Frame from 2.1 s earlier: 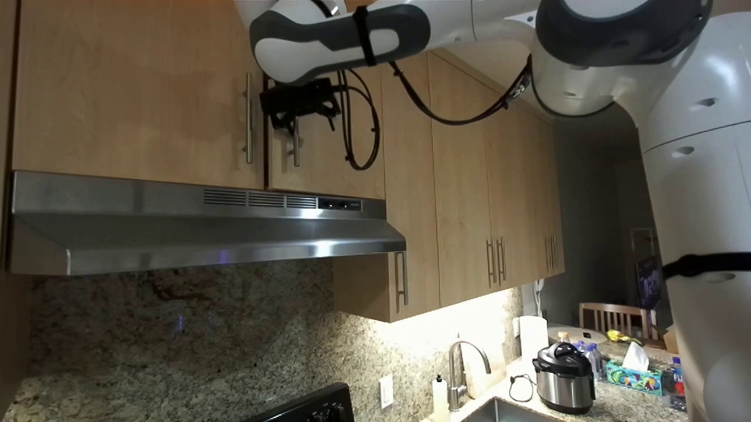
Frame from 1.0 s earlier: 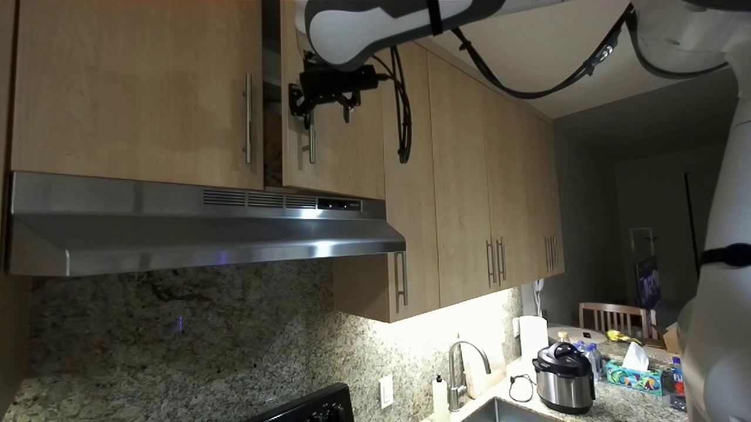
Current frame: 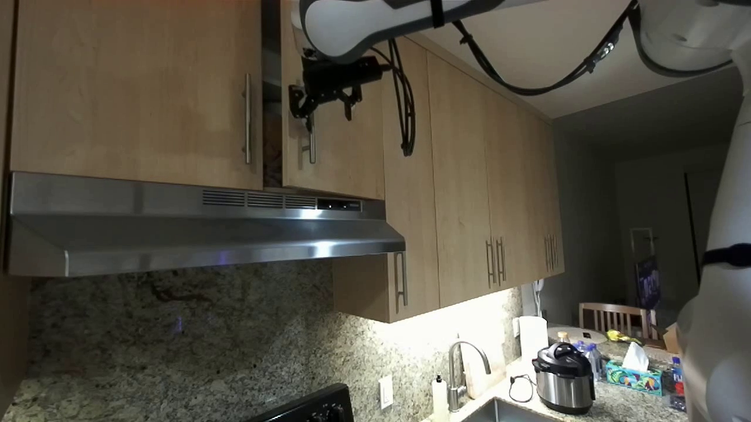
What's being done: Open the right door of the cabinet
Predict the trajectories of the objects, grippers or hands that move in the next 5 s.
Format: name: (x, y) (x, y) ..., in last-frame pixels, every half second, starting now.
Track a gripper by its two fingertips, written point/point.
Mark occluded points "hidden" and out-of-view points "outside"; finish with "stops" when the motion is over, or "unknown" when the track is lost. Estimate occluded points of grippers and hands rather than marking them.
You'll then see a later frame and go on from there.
gripper: (347, 118)/(312, 127) (347, 119)/(312, 128) (354, 110)/(318, 119) (357, 109)/(320, 118) (335, 104)/(298, 113) (331, 106)/(294, 115) (324, 118)/(289, 128) (316, 116)/(281, 122) (324, 113)/(292, 121) stops

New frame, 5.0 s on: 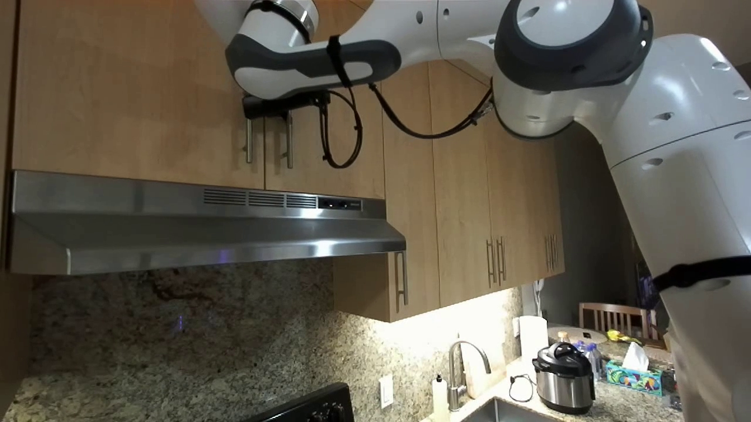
wooden cabinet door with metal handle: (323, 98) (326, 98) (330, 98) (335, 97) (339, 96) (340, 95) (340, 95) (343, 95) (350, 94) (358, 93) (367, 92)
gripper: (326, 114)/(294, 121) (330, 107)/(297, 118) (337, 103)/(304, 114) (348, 100)/(313, 111) (360, 98)/(324, 108) (360, 98)/(324, 107) (359, 99)/(323, 108) (364, 97)/(328, 106) (381, 93)/(343, 99) (395, 96)/(358, 97) (407, 101)/(371, 99)

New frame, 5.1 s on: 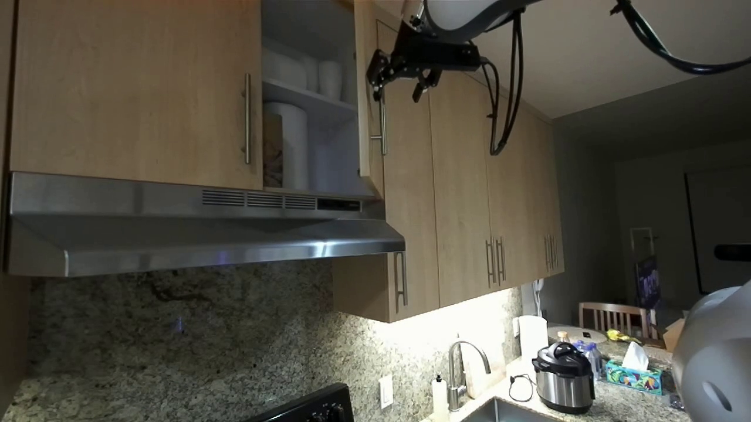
wooden cabinet door with metal handle: (370, 91) (381, 90) (383, 90) (391, 92) (398, 93) (405, 94) stops
gripper: (413, 99)/(378, 99) (431, 93)/(396, 98) (432, 94)/(396, 98) (435, 96)/(399, 99) (457, 95)/(424, 94) (485, 105)/(455, 103) (514, 91)/(484, 85) (508, 56)/(478, 43) (463, 38)/(433, 24) (430, 42)/(400, 29) (406, 57)/(375, 47)

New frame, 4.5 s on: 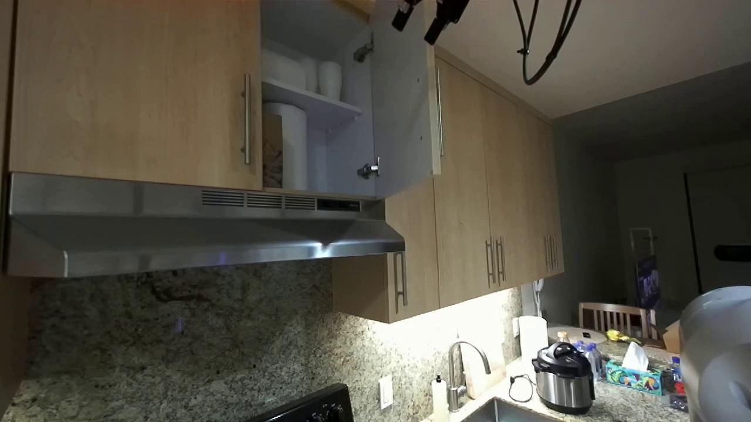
wooden cabinet door with metal handle: (405, 94) (405, 94) (411, 94) (418, 95) (425, 95) (427, 95) stops
gripper: (428, 42)/(398, 30) (404, 58)/(373, 50) (393, 95)/(361, 96) (422, 95)/(389, 103) (454, 93)/(421, 106) (487, 108)/(452, 120) (499, 105)/(462, 114) (506, 66)/(466, 68) (479, 98)/(440, 89) (451, 157)/(413, 154) (450, 181)/(413, 183)

